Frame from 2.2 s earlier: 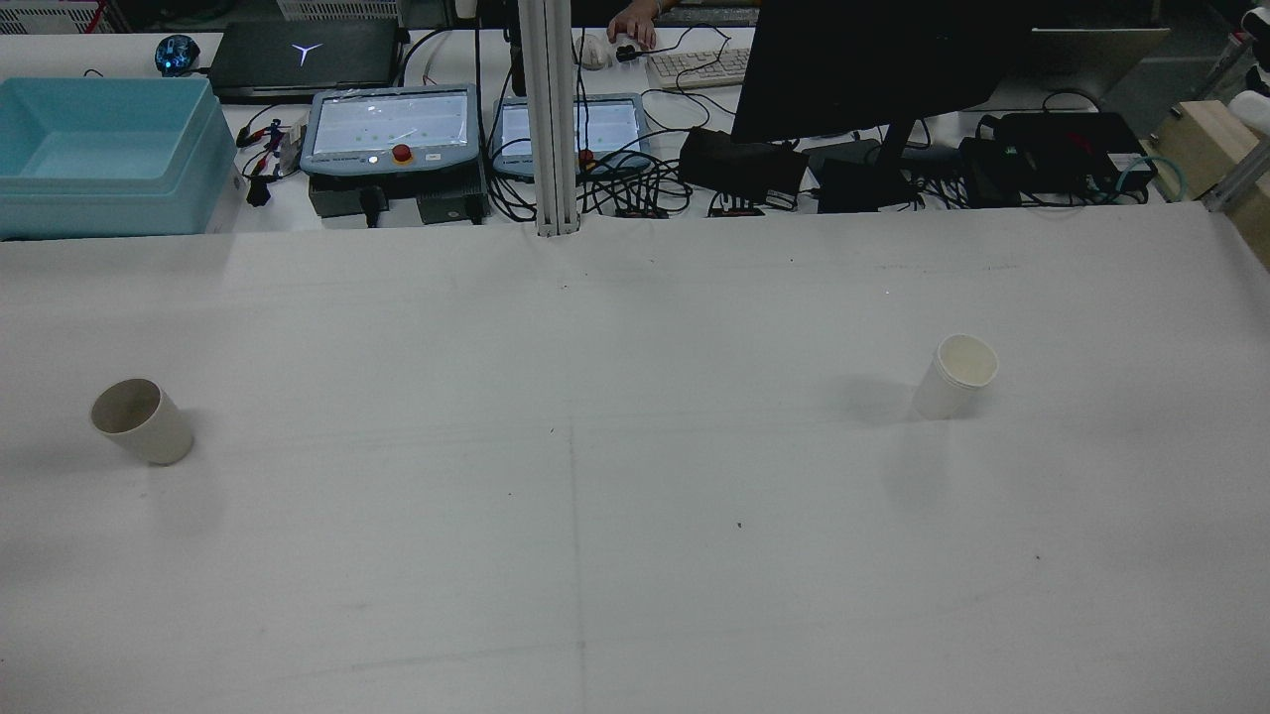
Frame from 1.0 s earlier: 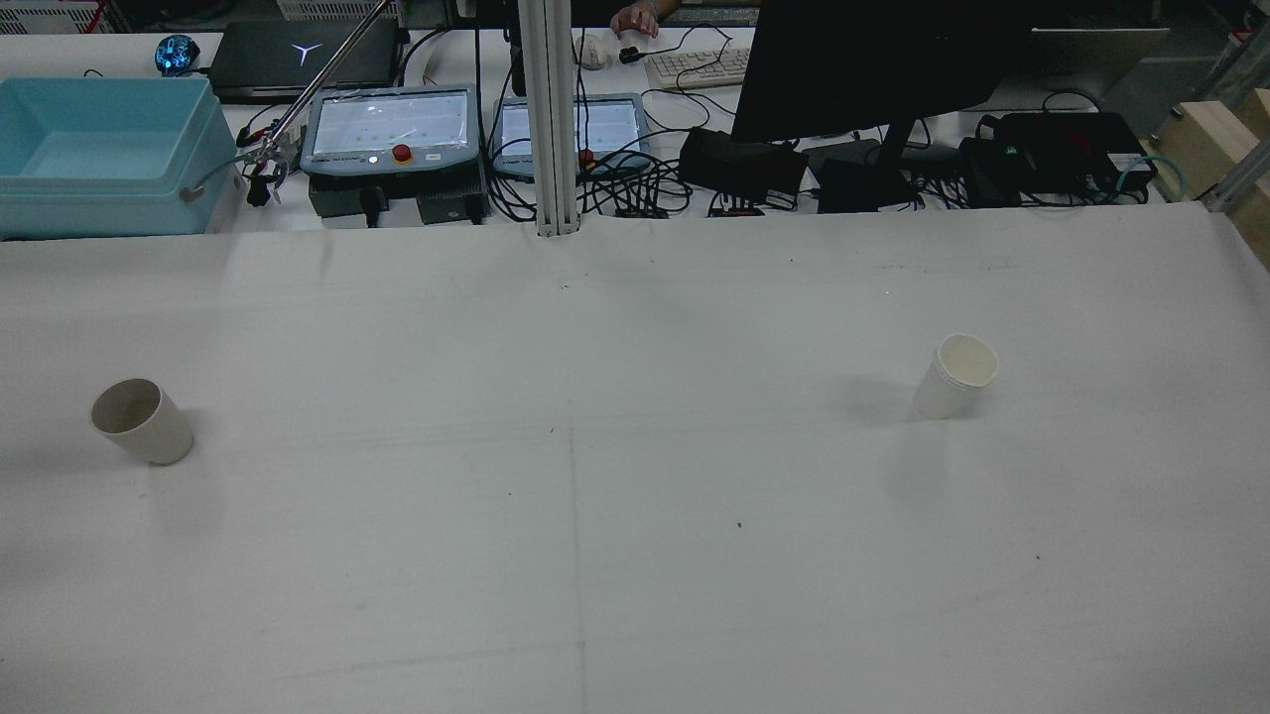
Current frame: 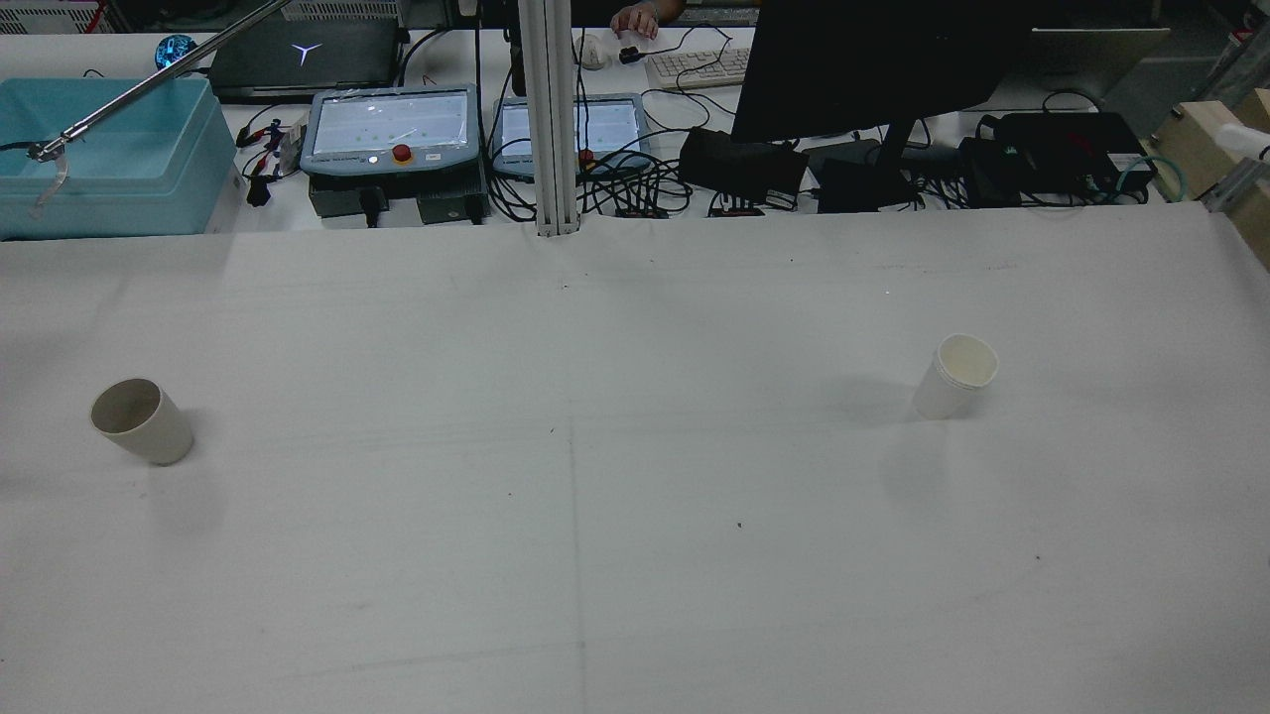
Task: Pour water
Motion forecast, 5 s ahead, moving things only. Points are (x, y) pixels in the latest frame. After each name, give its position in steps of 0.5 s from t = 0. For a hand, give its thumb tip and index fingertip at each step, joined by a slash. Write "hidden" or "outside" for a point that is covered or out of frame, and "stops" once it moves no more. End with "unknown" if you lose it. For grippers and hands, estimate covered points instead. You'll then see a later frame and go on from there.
metal reacher grabber tool: (159, 79) (175, 70) (255, 46) (327, 45) (365, 118) (358, 127) stops
left robot hand: outside outside outside (64, 453)/(75, 292) (61, 473)/(80, 312) (86, 484)/(105, 326) (125, 480)/(147, 339) (133, 477)/(156, 336) (140, 474)/(166, 333) (150, 478)/(177, 339) (157, 480)/(182, 339)
right robot hand: (1218, 133)/(1268, 48) (1202, 141)/(1265, 35) (1190, 140)/(1258, 24) (1180, 138)/(1252, 16) (1178, 137)/(1252, 16) (1176, 140)/(1251, 16) (1173, 143)/(1248, 18) (1166, 142)/(1243, 21) (1159, 141)/(1239, 24) stops
human hand on the right: (657, 32)/(641, 38) (657, 32)/(643, 38) (657, 32)/(643, 38) (657, 32)/(643, 38) (657, 32)/(643, 38) (657, 32)/(643, 38) (657, 32)/(643, 38) (657, 27)/(643, 33) (657, 22)/(643, 28) (593, 22)/(575, 22) outside

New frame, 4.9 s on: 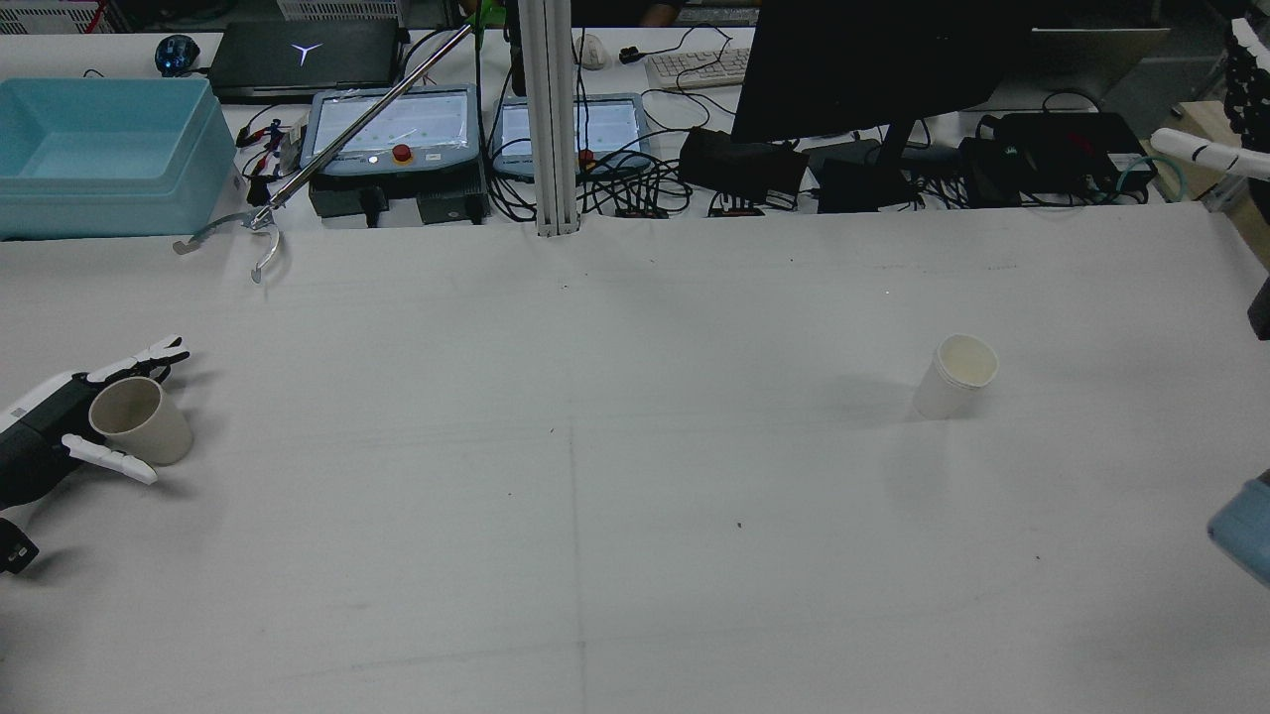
beige paper cup: (143, 420) (143, 420) (143, 420) (141, 424) (144, 423) (133, 409) (115, 380) (98, 348) (81, 330) (39, 319) (28, 315)
left robot hand: (155, 480)/(181, 339) (163, 480)/(186, 337) (165, 480)/(188, 341) (165, 482)/(192, 344) (169, 477)/(199, 357) (167, 444)/(193, 352) (155, 407)/(178, 323) (141, 375)/(163, 288) (123, 357)/(145, 263) (80, 350)/(103, 236) (69, 347)/(91, 230)
right robot hand: (1153, 137)/(1232, 20) (1153, 135)/(1232, 18) (1153, 135)/(1232, 18) (1153, 135)/(1234, 18) (1154, 135)/(1236, 18) (1155, 136)/(1236, 19) (1148, 151)/(1226, 41) (1139, 172)/(1212, 71) (1114, 207)/(1180, 110) (1041, 309)/(1092, 212) (1029, 338)/(1081, 241)

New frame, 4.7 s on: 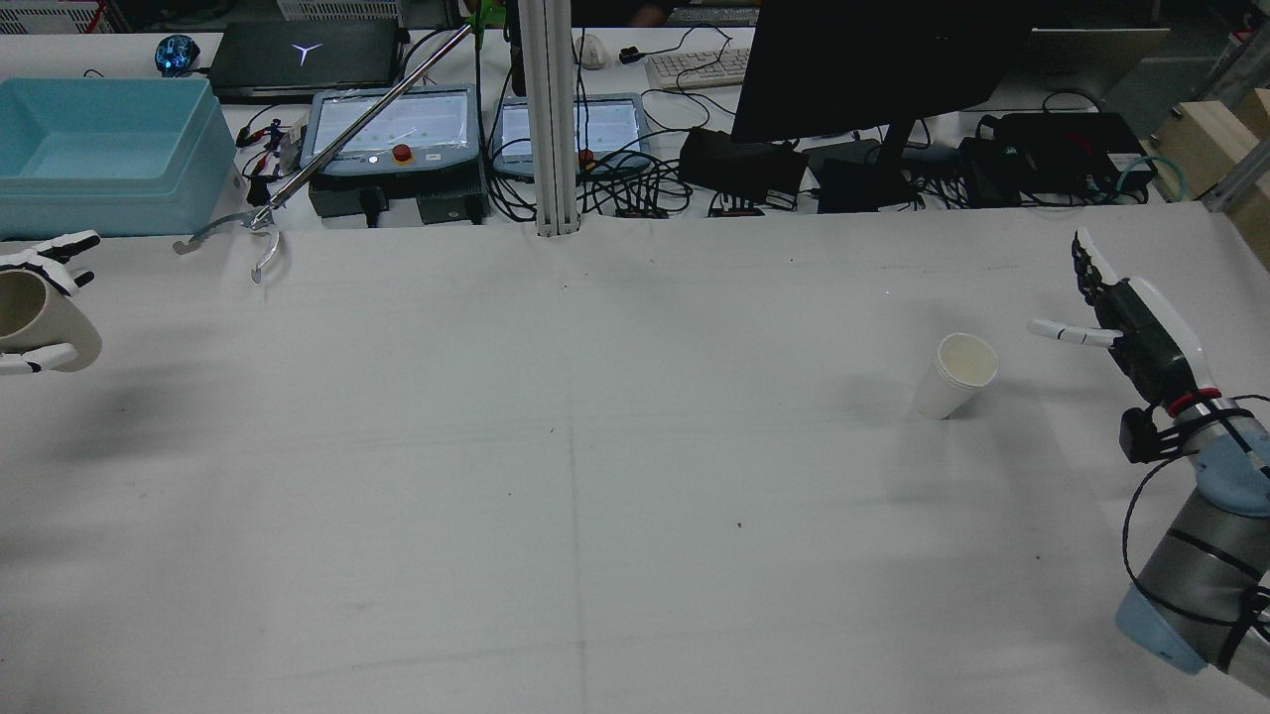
right robot hand: (1032, 325)/(1079, 230) (1027, 349)/(1083, 251) (1031, 353)/(1105, 247) (1010, 368)/(1084, 266) (986, 384)/(1060, 288) (996, 401)/(1058, 307) (1007, 415)/(1060, 321) (987, 407)/(1041, 315) (963, 395)/(1020, 302) (960, 384)/(1020, 289) (957, 373)/(1020, 276)

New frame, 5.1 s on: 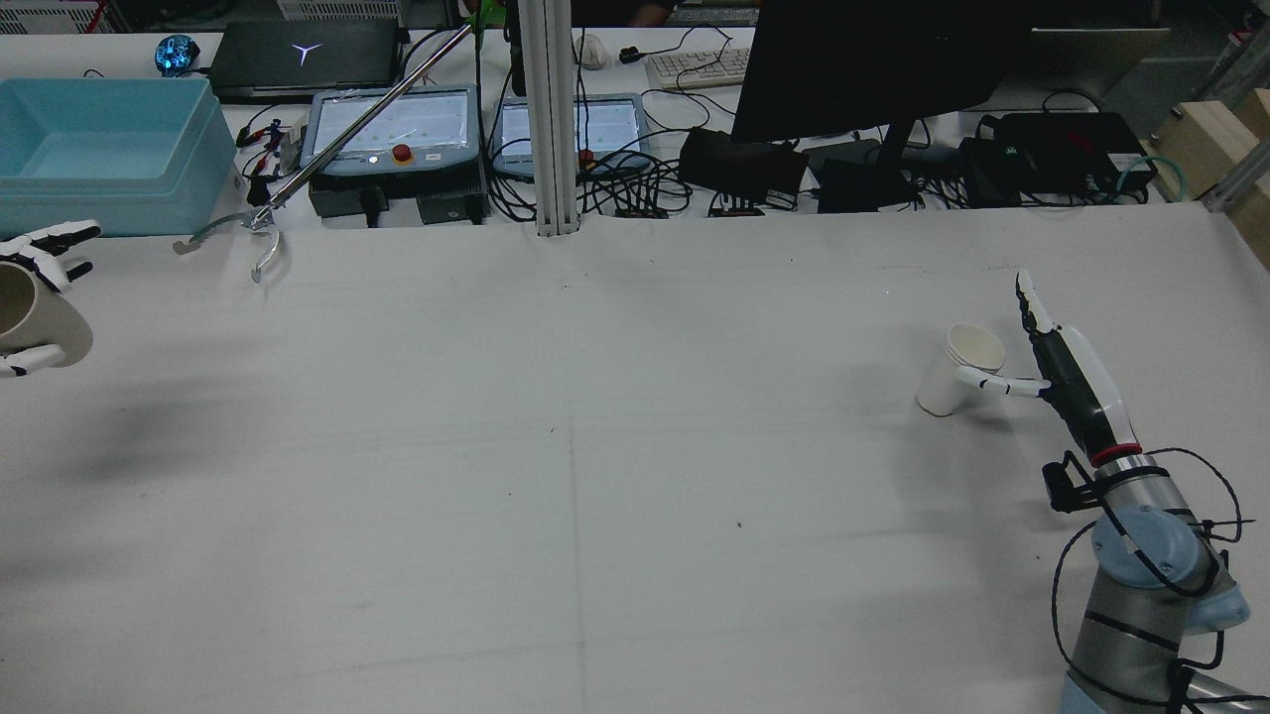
beige paper cup: (26, 315) (19, 327) (11, 338) (6, 347) hidden hidden hidden hidden hidden hidden hidden
white paper cup: (960, 371) (950, 372) stops
left robot hand: (61, 353)/(99, 226) (46, 361)/(84, 233) (31, 369)/(69, 239) (20, 375)/(58, 244) outside outside outside outside outside outside outside
right robot hand: (956, 371)/(1020, 274) (940, 381)/(1001, 282) (924, 391)/(981, 289) (915, 397)/(970, 295) (934, 392)/(988, 293) (952, 387)/(1006, 291) (966, 383)/(1020, 290) (961, 383)/(1016, 290) (939, 389)/(994, 291) (928, 393)/(982, 292) (924, 397)/(977, 293)

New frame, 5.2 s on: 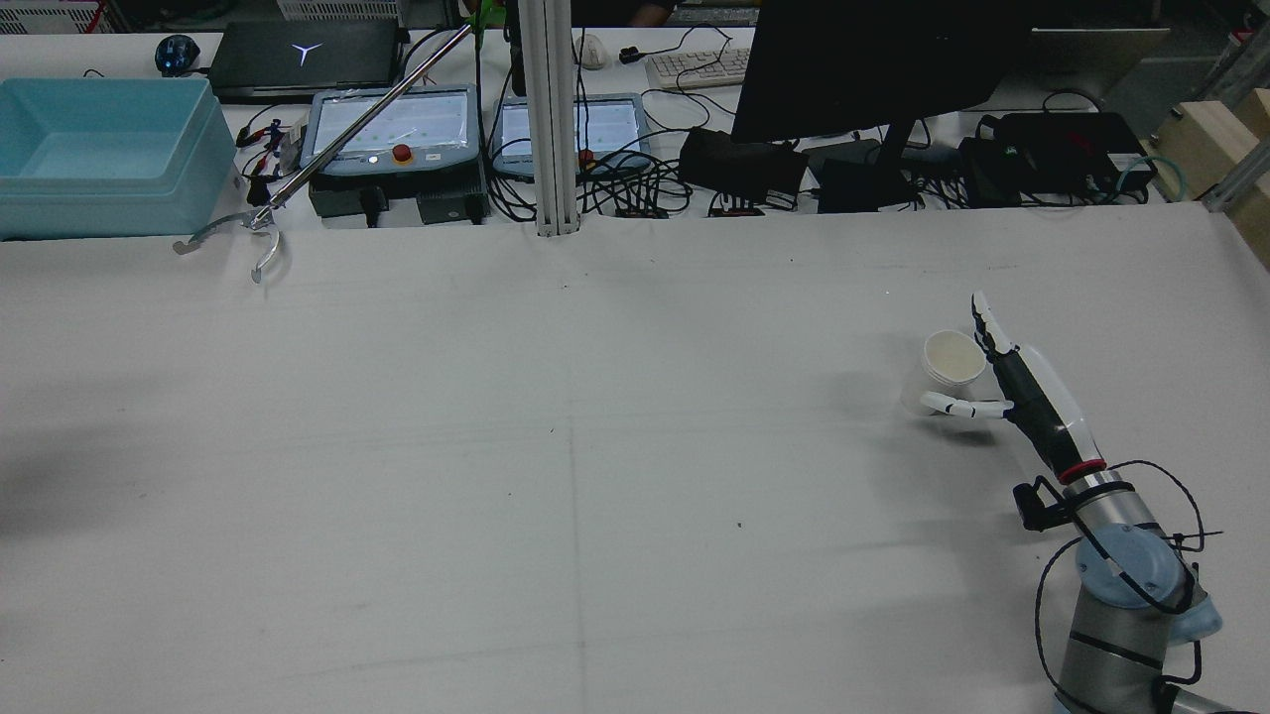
beige paper cup: hidden hidden hidden hidden hidden hidden (38, 266) (118, 279) (222, 297) (307, 312) (323, 317)
white paper cup: (943, 373) (942, 372) (938, 371) (931, 361) (949, 320) (967, 279) (997, 202) (986, 168) (963, 148) (936, 137) (897, 157)
left robot hand: outside outside outside outside outside outside (75, 309)/(129, 178) (152, 325)/(215, 205) (253, 347)/(327, 239) (335, 363)/(419, 269) (351, 365)/(436, 281)
right robot hand: (923, 399)/(976, 294) (916, 400)/(963, 297) (907, 397)/(951, 297) (897, 390)/(945, 294) (908, 345)/(947, 251) (918, 299)/(948, 208) (942, 225)/(974, 125) (932, 194)/(961, 87) (910, 179)/(935, 62) (885, 171)/(906, 47) (849, 191)/(864, 63)

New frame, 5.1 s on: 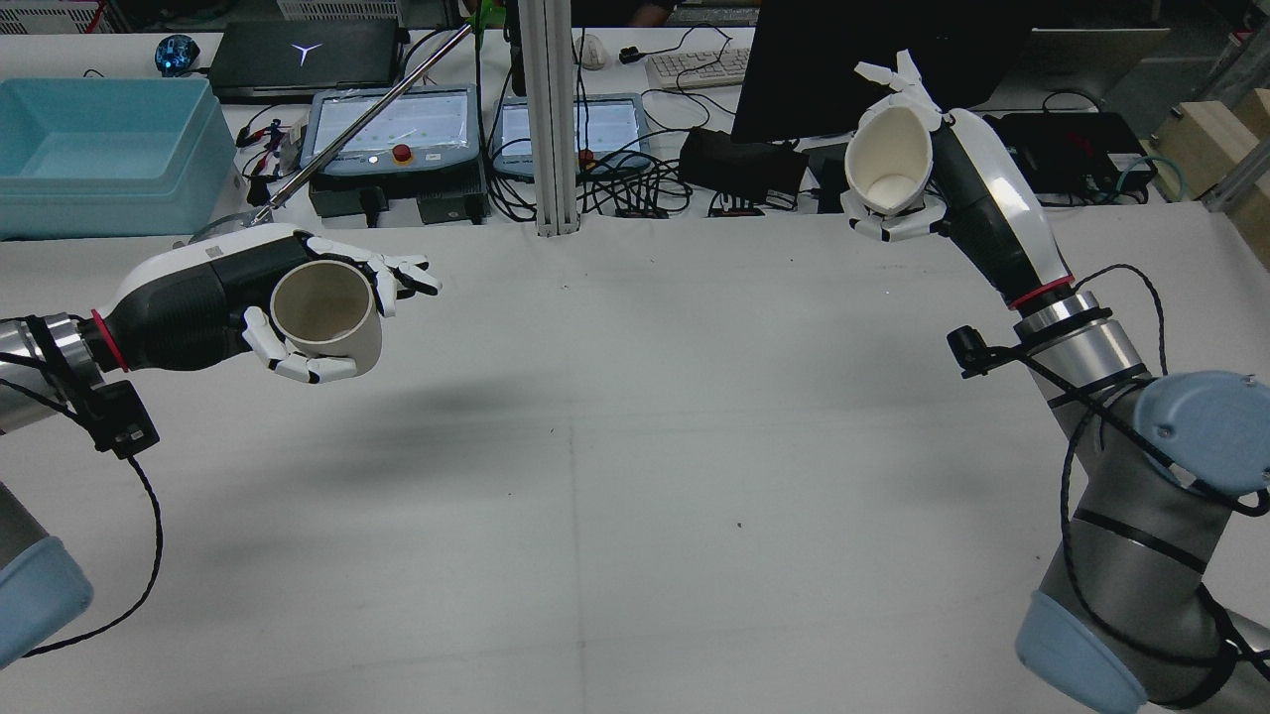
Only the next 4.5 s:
beige paper cup: (325, 317) (332, 321) (346, 327) (443, 369) (599, 432) (654, 438) (662, 423) stops
white paper cup: (891, 161) (891, 161) (884, 163) (864, 171) (832, 188) (806, 221) (802, 265) (799, 305) (819, 292) (839, 279)
left robot hand: (353, 365)/(439, 284) (359, 369)/(443, 286) (373, 374)/(456, 290) (466, 420)/(545, 334) (616, 487)/(688, 401) (670, 490)/(737, 409) (677, 473)/(744, 396) stops
right robot hand: (843, 194)/(857, 65) (843, 194)/(858, 67) (836, 196)/(850, 68) (818, 205)/(828, 73) (792, 227)/(795, 84) (779, 273)/(766, 108) (797, 325)/(754, 137) (815, 372)/(745, 164) (835, 357)/(762, 156) (855, 343)/(778, 149)

